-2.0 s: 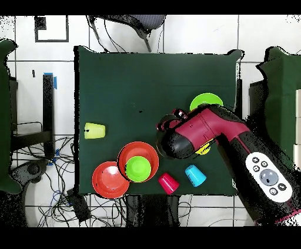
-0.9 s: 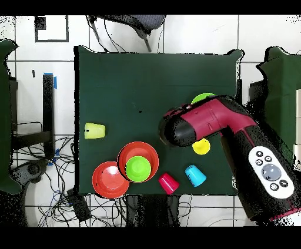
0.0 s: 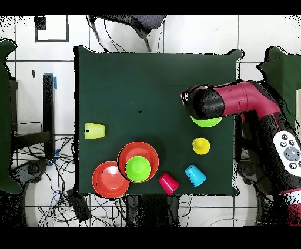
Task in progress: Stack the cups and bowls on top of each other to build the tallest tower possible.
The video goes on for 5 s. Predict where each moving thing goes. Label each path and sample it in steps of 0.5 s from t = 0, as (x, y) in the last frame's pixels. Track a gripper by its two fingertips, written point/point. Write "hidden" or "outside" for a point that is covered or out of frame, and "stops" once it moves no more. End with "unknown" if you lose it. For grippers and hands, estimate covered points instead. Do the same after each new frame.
gripper: (188, 91)/(198, 88) (188, 89)/(197, 85) (186, 92)/(195, 88) (187, 95)/(196, 92) (188, 102)/(196, 99) (186, 106)/(194, 103) (186, 111)/(194, 108) (185, 116)/(192, 113) (190, 114)/(192, 114) (190, 114)/(192, 114) (195, 112)/(195, 112)

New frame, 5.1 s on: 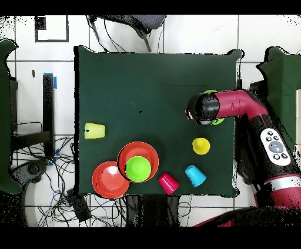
large green bowl: (210, 108) (211, 102) (203, 93) (195, 86) hidden (157, 79) (142, 77) (136, 85) hidden hidden hidden
gripper: (196, 112)/(196, 112) (195, 107)/(195, 107) (185, 98)/(185, 98) (172, 93)/(172, 93) (150, 91)/(150, 91) (132, 88)/(132, 88) (121, 88)/(121, 88) (110, 95)/(110, 95) (108, 94)/(108, 94) (109, 99)/(109, 99) (116, 97)/(116, 97)

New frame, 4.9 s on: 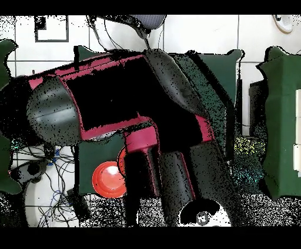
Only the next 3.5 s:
large green bowl: hidden (146, 83) (140, 99) (134, 115) (139, 119) (148, 120) (152, 123) (152, 127)
gripper: (114, 98)/(114, 98) (126, 97)/(126, 97) (119, 118)/(119, 118) (114, 135)/(114, 135) (122, 134)/(122, 134) (134, 132)/(134, 132) (139, 135)/(139, 135) (138, 139)/(138, 139)

